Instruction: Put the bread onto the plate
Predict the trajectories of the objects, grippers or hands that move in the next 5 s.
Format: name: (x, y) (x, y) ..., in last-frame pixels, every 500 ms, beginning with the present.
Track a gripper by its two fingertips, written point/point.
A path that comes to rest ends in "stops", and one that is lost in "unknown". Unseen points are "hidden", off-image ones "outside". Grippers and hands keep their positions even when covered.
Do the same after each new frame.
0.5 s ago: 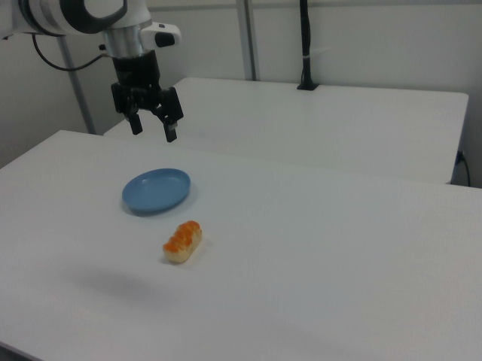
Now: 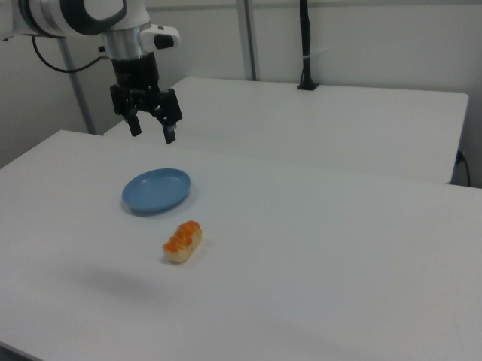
orange-topped bread roll: (182, 241) (182, 241) (182, 241) (182, 241) (182, 241) (182, 241) (181, 234) (180, 222) (178, 210) (172, 197) (162, 183)
gripper: (171, 142)/(140, 136) (170, 143)/(139, 137) (170, 147)/(138, 140) (168, 147)/(137, 141) (163, 151)/(131, 145) (172, 175)/(142, 169) (194, 218)/(163, 214) (195, 244)/(170, 242) (191, 223)/(178, 222) (170, 174)/(156, 172) (160, 162)/(148, 160)

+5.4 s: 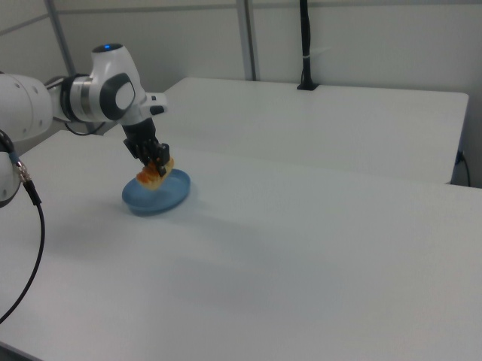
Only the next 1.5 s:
orange-topped bread roll: (155, 172) (157, 180) (159, 188) (160, 190)
gripper: (163, 175)/(152, 172) (167, 197)/(149, 192) (168, 163)/(145, 157) (171, 144)/(140, 138)

